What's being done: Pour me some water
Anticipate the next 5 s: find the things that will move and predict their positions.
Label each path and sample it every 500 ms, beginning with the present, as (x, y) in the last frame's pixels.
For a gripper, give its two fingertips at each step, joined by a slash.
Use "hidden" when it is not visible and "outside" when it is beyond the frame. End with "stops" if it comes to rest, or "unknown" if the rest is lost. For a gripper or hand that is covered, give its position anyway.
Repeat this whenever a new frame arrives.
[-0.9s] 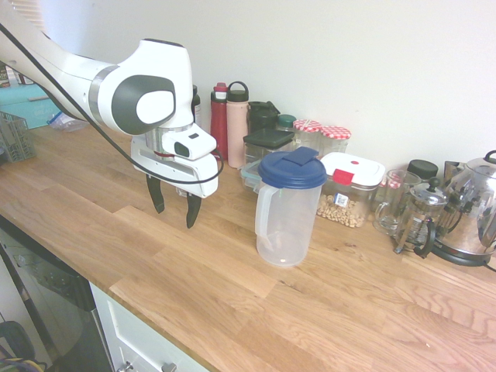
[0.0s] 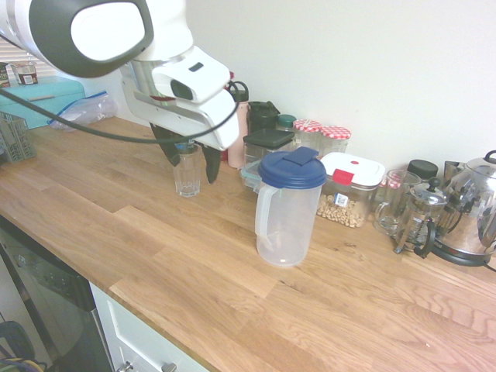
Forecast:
clear plastic pitcher with blue lid: (288, 206) (288, 206) (288, 206) (292, 205) (295, 205) (295, 204) (245, 185) (202, 168) (187, 159) (188, 155) (195, 156)
gripper: (212, 176)/(179, 161) (248, 210)/(210, 190) (283, 223)/(246, 207) (294, 217)/(258, 203) (285, 216)/(265, 208) (277, 214)/(272, 212) (256, 195)/(250, 194) (190, 154)/(184, 153) (181, 137)/(175, 137) (181, 126)/(176, 127) (194, 122)/(190, 123)

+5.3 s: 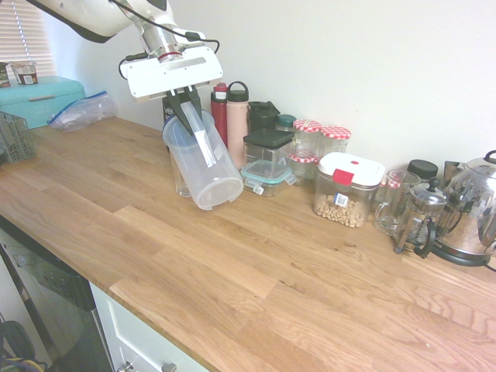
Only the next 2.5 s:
clear plastic pitcher with blue lid: (201, 159) (205, 152) (215, 131) (245, 148) (280, 177) (284, 194)
gripper: (199, 127)/(194, 128) (201, 119)/(197, 120) (209, 94)/(203, 95) (237, 136)/(231, 135) (266, 181)/(261, 180) (262, 198)/(258, 195)

